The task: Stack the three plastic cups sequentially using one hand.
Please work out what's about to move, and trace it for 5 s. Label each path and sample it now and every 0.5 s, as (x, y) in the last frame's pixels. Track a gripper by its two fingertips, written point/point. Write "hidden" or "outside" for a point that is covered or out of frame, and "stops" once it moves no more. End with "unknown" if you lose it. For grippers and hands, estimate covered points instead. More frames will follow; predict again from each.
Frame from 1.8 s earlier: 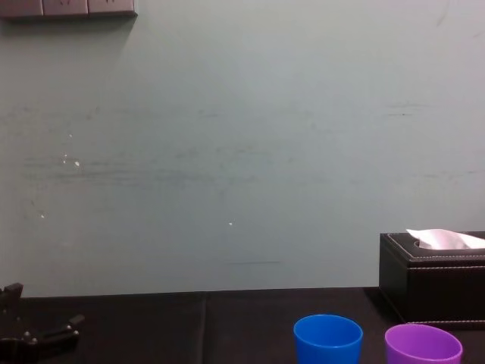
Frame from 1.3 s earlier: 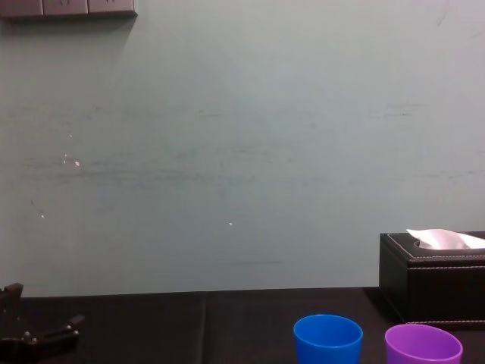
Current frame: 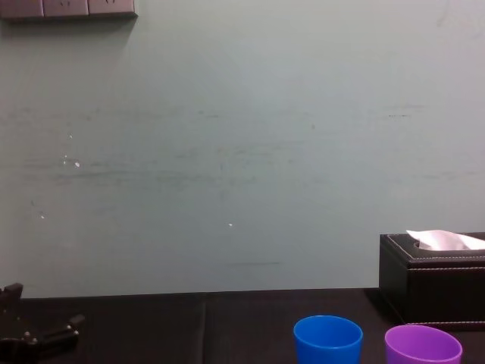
yellow-green plastic cup: hidden hidden hidden (411, 362) (418, 361) (420, 347) (412, 301) (392, 249) (356, 248) (330, 268) (324, 275)
right gripper: outside outside outside outside outside (380, 344)/(452, 315) (370, 296)/(442, 270) (350, 241)/(421, 220) (318, 240)/(381, 220) (295, 262)/(351, 240) (290, 269)/(343, 247)

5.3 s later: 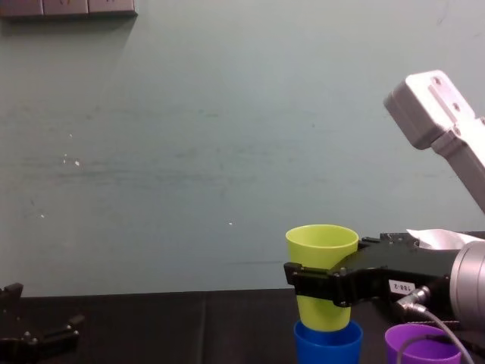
yellow-green plastic cup: (322, 277) (321, 283) (321, 291) (323, 300) (322, 310) (321, 318) (321, 329) (326, 347) stops
right gripper: (289, 272)/(341, 249) (288, 278)/(340, 256) (288, 286)/(339, 263) (290, 295)/(341, 271) (289, 305)/(340, 281) (288, 313)/(339, 288) (284, 318)/(338, 291) (280, 319)/(340, 289) (302, 305)/(363, 277) (330, 287)/(390, 261) (394, 287)/(452, 261)

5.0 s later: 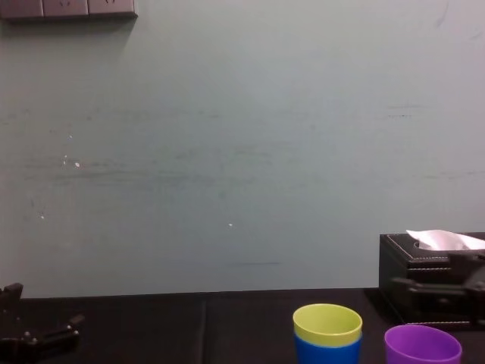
purple plastic cup: (421, 362) (421, 362) (421, 362) (421, 362) (421, 362) (419, 362) (420, 362) (421, 362) (421, 362) (418, 362) (413, 345)
right gripper: (394, 287)/(452, 261) (467, 343)/(483, 312) outside outside outside (386, 362)/(447, 359) (389, 362)/(444, 356) (392, 362)/(441, 354) (395, 362)/(437, 351) (393, 362)/(436, 348) (391, 336)/(433, 316)

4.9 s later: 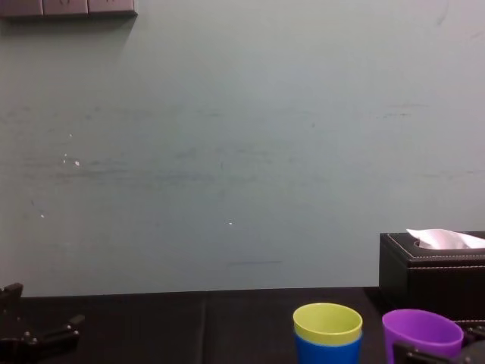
purple plastic cup: (418, 359) (391, 289) (357, 252) (332, 254) (325, 264) (328, 277) (329, 293) (330, 309) (330, 320) (329, 335) (328, 339)
right gripper: (396, 352)/(438, 331) (369, 272)/(413, 259) (334, 230)/(378, 219) (309, 234)/(353, 221) (301, 246)/(344, 233) (303, 260)/(345, 246) (305, 278)/(346, 262) (307, 296)/(348, 278) (306, 309)/(348, 290) (303, 311)/(355, 288) (322, 290)/(378, 271)

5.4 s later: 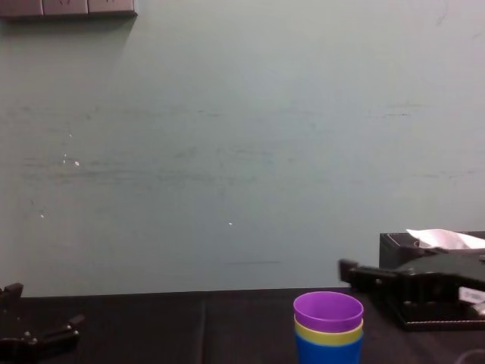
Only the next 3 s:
right gripper: (343, 270)/(399, 254) (406, 297)/(468, 277) (426, 326)/(483, 302) (425, 333)/(483, 307) stops

